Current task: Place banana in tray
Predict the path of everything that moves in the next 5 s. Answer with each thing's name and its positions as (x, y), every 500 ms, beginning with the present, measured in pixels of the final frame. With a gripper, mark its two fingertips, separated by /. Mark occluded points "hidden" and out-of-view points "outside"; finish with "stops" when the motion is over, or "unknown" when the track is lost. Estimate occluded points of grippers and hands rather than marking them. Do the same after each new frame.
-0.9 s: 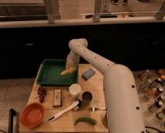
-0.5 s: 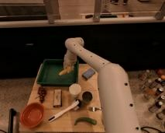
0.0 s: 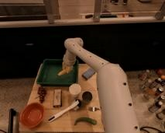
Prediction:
yellow banana: (65, 71) (65, 71) (65, 71) (65, 71) (65, 72) (67, 76) stops
robot's right gripper: (65, 73)/(65, 72) (65, 73)/(64, 72) (64, 73)/(64, 72) (66, 76)/(61, 71) (69, 78)/(59, 68) stops

